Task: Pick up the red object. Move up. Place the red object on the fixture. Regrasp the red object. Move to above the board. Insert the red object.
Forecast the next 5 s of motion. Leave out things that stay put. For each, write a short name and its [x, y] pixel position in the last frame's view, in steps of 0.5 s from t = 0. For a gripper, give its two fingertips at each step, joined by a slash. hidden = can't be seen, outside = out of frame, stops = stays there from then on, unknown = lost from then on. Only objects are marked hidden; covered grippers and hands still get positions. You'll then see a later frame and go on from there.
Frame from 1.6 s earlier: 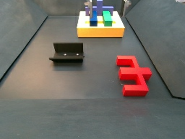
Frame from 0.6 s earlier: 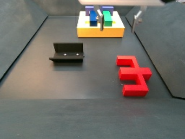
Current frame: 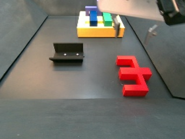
gripper: [117, 36]/[144, 42] [134, 40]/[160, 50] [141, 46]/[164, 60] [143, 54]/[159, 70] [145, 55]/[155, 72] [146, 59]/[154, 75] [144, 62]/[152, 78] [144, 64]/[152, 80] [144, 64]/[151, 81] [143, 65]/[149, 81] [142, 64]/[148, 80]

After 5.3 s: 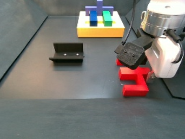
red three-pronged block: [134, 75] [134, 75] [135, 75] [136, 74] [137, 72] [138, 65] [135, 58] [129, 54] [123, 51] [119, 49] [113, 45]
gripper: [142, 64]/[148, 80] [143, 68]/[147, 78] [144, 69]/[147, 76] [146, 69]/[149, 76] [147, 67]/[149, 74] [151, 56]/[155, 63] [147, 53]/[149, 60] [139, 45]/[141, 52] [134, 41]/[136, 49] [129, 37]/[132, 45] [120, 31]/[124, 38]

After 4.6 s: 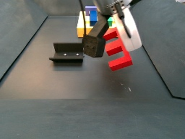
red three-pronged block: [118, 48] [111, 44] [105, 40] [98, 35] [92, 31] [89, 27] [84, 28] [79, 31] [75, 35] [71, 39] [68, 42]
gripper: [128, 36]/[131, 43] [118, 30]/[122, 37] [108, 26]/[114, 33] [102, 22]/[109, 27] [93, 16]/[102, 20] [88, 11]/[97, 14] [83, 12]/[93, 14] [76, 15]/[86, 17] [70, 18]/[80, 20] [64, 22]/[74, 23] [62, 28]/[72, 29]

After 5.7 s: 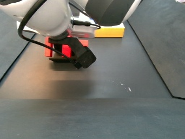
gripper: [62, 33]/[71, 34] [55, 31]/[76, 33] [50, 28]/[71, 29] [45, 22]/[68, 23] [44, 20]/[67, 21] [45, 18]/[68, 20] [47, 14]/[69, 16] [47, 14]/[69, 16] [49, 20]/[70, 21] [51, 26]/[73, 26] [54, 31]/[75, 29]

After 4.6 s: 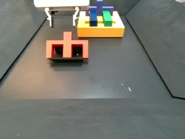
red three-pronged block: [67, 47] [67, 47] [67, 47] [67, 47] [67, 47] [67, 47] [67, 46] [66, 45] [66, 45] [61, 23] hidden
gripper: [52, 27]/[73, 26] [54, 32]/[75, 29] [55, 32]/[76, 30] [56, 37]/[77, 34] [58, 39]/[78, 36] [58, 40]/[78, 38] [62, 38]/[71, 37] [62, 38]/[71, 37] [62, 38]/[71, 37] [55, 18]/[66, 17] outside

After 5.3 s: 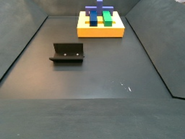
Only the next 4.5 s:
red three-pronged block: hidden hidden hidden hidden [100, 0] [99, 3] [100, 7] [100, 7] [101, 6] [101, 5]

